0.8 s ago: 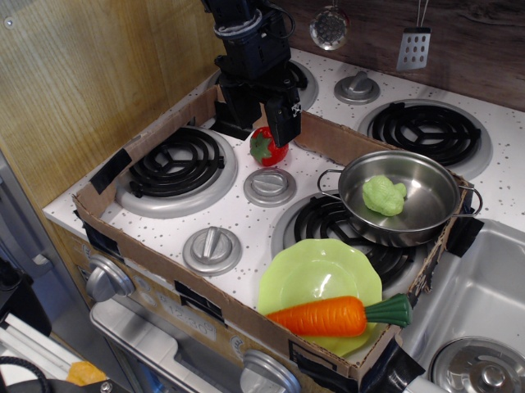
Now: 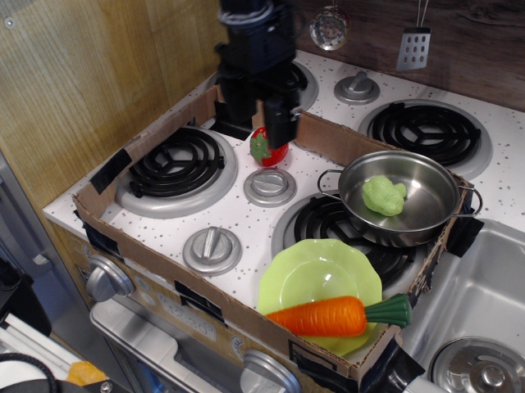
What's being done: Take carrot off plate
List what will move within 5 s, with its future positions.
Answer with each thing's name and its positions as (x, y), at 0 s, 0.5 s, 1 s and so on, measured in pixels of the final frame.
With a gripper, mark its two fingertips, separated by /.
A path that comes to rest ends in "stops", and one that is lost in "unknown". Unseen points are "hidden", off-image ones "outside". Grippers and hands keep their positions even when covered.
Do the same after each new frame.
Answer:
orange toy carrot: (338, 316) (338, 316) (338, 316) (338, 316) (338, 317) (334, 308) (329, 291) (295, 248) (251, 201) (225, 187) (225, 199)
black robot gripper: (281, 145)/(243, 125) (302, 213)/(268, 178) (311, 252)/(284, 210) (329, 300)/(306, 253) (343, 342)/(322, 294) (345, 342)/(324, 294) (348, 325)/(324, 279) (315, 272)/(290, 234) (269, 215)/(246, 183) (244, 199)/(221, 169) (246, 214)/(225, 186)

